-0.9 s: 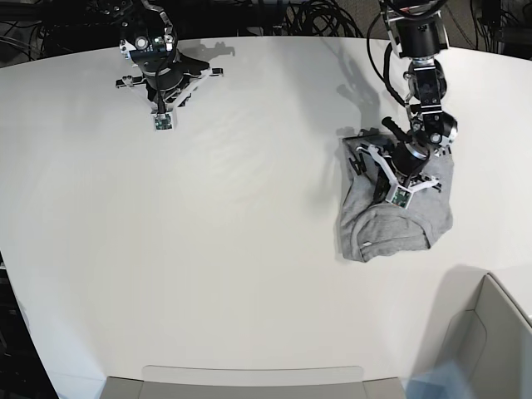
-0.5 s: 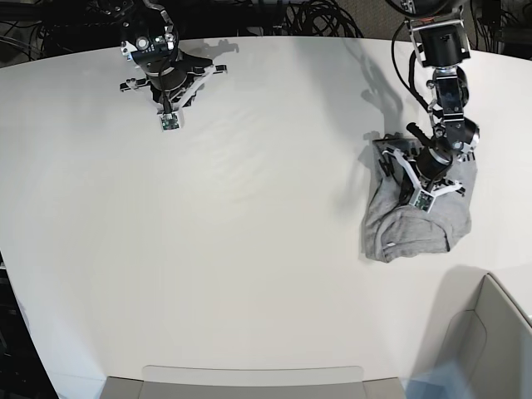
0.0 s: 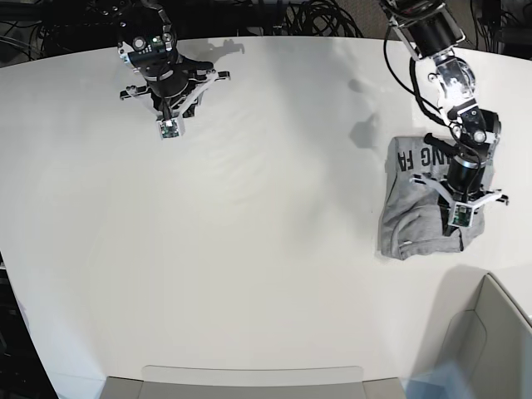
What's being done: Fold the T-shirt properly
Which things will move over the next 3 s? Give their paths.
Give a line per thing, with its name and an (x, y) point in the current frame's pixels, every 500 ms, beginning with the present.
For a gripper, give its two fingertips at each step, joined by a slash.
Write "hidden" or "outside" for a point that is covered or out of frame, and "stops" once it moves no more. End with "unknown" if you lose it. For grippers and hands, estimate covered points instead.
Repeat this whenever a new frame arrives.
robot's left gripper: (433, 225)/(433, 225) (401, 127)/(400, 126) (397, 47)/(397, 47) outside outside outside outside
robot's right gripper: (184, 117)/(184, 117) (189, 78)/(189, 78) (195, 23)/(194, 23) outside outside (134, 5)/(134, 5) (139, 21)/(139, 21)

